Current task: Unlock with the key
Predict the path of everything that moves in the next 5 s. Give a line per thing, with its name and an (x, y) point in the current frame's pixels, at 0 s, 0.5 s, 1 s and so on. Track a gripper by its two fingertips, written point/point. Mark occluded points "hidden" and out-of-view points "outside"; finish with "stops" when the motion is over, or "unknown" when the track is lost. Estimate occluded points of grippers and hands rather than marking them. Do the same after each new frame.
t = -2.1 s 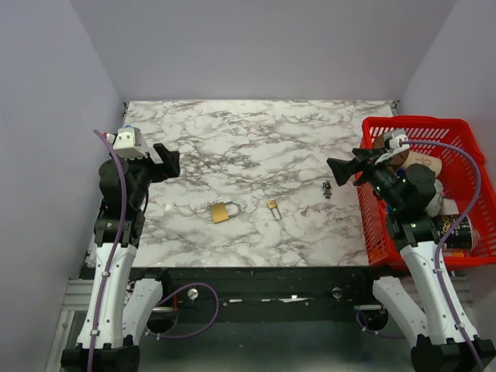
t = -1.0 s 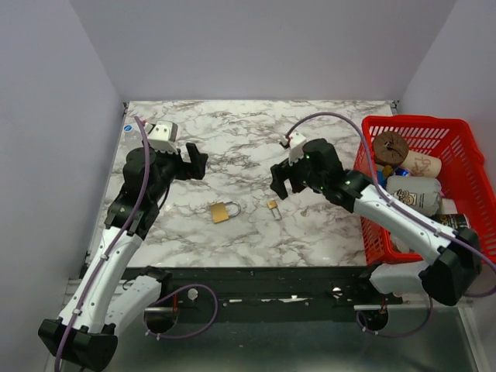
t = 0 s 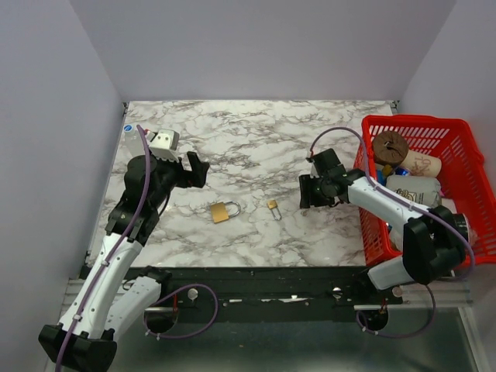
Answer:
small silver keys on a ring: (305, 212) hidden hidden hidden hidden (292, 205) (268, 187) (266, 180) (263, 176) stops
robot's left gripper: (182, 158)/(208, 163) (184, 159)/(210, 163) (184, 159)/(210, 164) (184, 159)/(210, 164) (185, 160)/(211, 164) (190, 161)/(215, 167) (230, 170)/(244, 188) (255, 174)/(260, 193) (254, 170)/(265, 194) (260, 172)/(269, 191) (263, 176)/(267, 183)
robot's right gripper: (301, 206)/(315, 205) (305, 214)/(314, 213) (305, 214)/(313, 213) (302, 212)/(308, 211) (301, 210)/(301, 210) (296, 203)/(296, 203) (270, 182)/(270, 182) (267, 177)/(267, 177) (265, 173)/(265, 173) stops

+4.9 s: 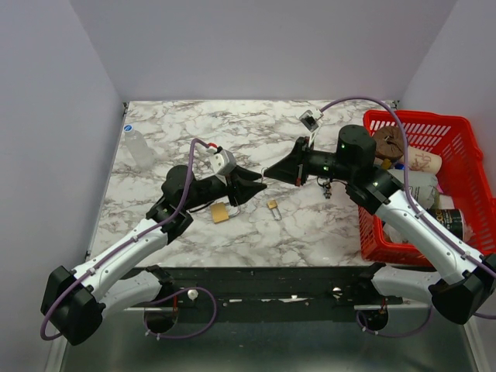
small silver keys on a ring: (263, 175) (262, 179) (262, 188) (262, 201) (262, 214) (259, 210) (254, 195) (253, 190) (254, 189) (254, 189) (257, 194)
robot's left gripper: (263, 176)/(267, 184) (265, 183)/(265, 183) (264, 199)/(264, 199) (264, 221)/(264, 221) (264, 222)/(264, 222) (252, 206)/(258, 226) (236, 191)/(247, 204) (243, 185)/(248, 193) (247, 186)/(249, 190) (251, 189)/(252, 191) (251, 194)/(251, 194)
robot's right gripper: (264, 173)/(264, 173) (264, 175)/(264, 175) (270, 186)/(276, 178) (264, 212)/(267, 205) (264, 215)/(264, 215) (263, 208)/(263, 208) (258, 193)/(258, 193) (258, 188)/(258, 188) (258, 189)/(258, 189) (258, 190)/(258, 190) (258, 197)/(261, 190)

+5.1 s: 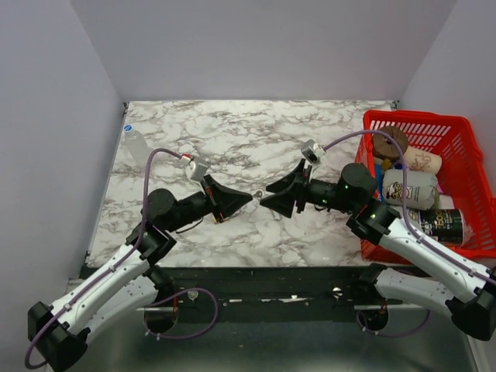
small silver keys on a ring: (257, 195) (260, 215) (262, 233) (261, 240) (264, 231) (274, 214) (279, 207) stops
robot's left gripper: (253, 196)/(253, 196) (257, 231)/(257, 231) (257, 237)/(257, 237) (258, 237)/(258, 237) (254, 220)/(258, 238) (218, 188)/(236, 200) (215, 193)/(234, 201) (215, 200)/(234, 207) (218, 212)/(237, 218) (221, 221)/(242, 224) (218, 217)/(240, 215)
robot's right gripper: (260, 201)/(266, 189) (268, 228)/(269, 220) (264, 235)/(264, 230) (263, 241)/(262, 238) (261, 239)/(261, 239) (283, 205)/(283, 205) (283, 211)/(283, 211) stops

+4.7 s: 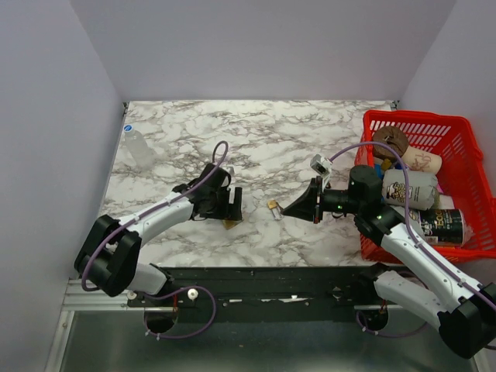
small silver keys on a ring: (280, 209) (280, 209) (280, 209) (280, 210) (281, 210) (279, 209) (265, 220) (254, 225) (250, 221) stops
large brass padlock: (229, 215) (230, 215) (232, 215) (234, 215) (236, 215) (239, 212) (240, 204) (242, 199) stops
robot's left gripper: (219, 216)/(241, 218) (218, 222)/(240, 218) (223, 216)/(245, 213) (229, 217)/(252, 219) (227, 217)/(248, 220) (232, 215)/(249, 217) (235, 208)/(252, 207) (238, 203)/(253, 200) stops
robot's right gripper: (283, 211)/(283, 211) (283, 211)/(283, 211) (284, 211)/(284, 211) (284, 212)/(284, 212) (284, 212)/(284, 212) (284, 209)/(284, 209) (264, 228)/(264, 228) (256, 226)/(256, 226) (251, 221)/(251, 221) (251, 216)/(251, 216) (250, 217)/(250, 217)

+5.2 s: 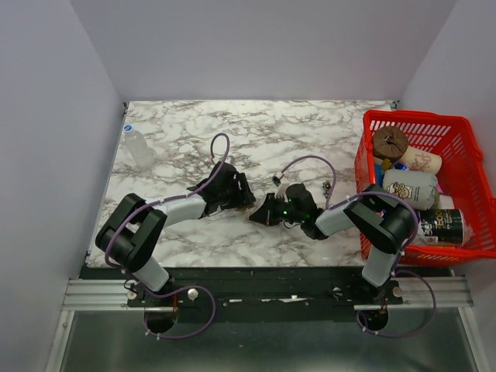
small silver keys on a ring: (248, 219) (247, 219) (247, 220) (246, 221) (246, 219) (246, 220) (246, 218) (246, 217) (244, 215) (243, 212) (243, 209)

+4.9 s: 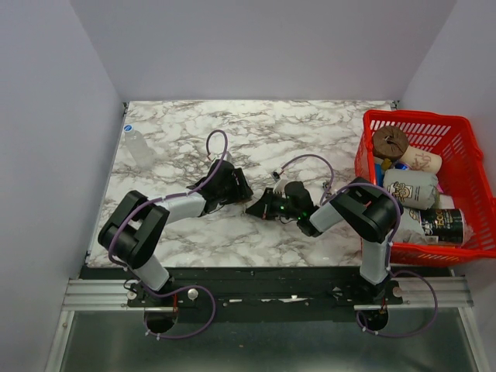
large brass padlock: (241, 192) (240, 191) (240, 191) (240, 191) (250, 166) (253, 160) (255, 160) (251, 177) (248, 188) (248, 194) (250, 197)
robot's left gripper: (238, 197)/(252, 193) (237, 195)/(252, 191) (237, 196)/(252, 191) (237, 194)/(252, 190) (245, 173)/(259, 171) (249, 169)/(263, 168) (251, 168)/(264, 168) (243, 186)/(257, 187) (238, 190)/(251, 198) (239, 196)/(252, 205) (243, 198)/(254, 208)
robot's right gripper: (247, 209)/(247, 209) (246, 206)/(246, 206) (245, 201)/(245, 201) (245, 199)/(245, 199) (252, 181)/(252, 181) (256, 178)/(256, 178) (257, 178)/(257, 178) (270, 177)/(278, 172) (262, 177)/(271, 169) (255, 187)/(264, 181) (256, 186)/(266, 181)

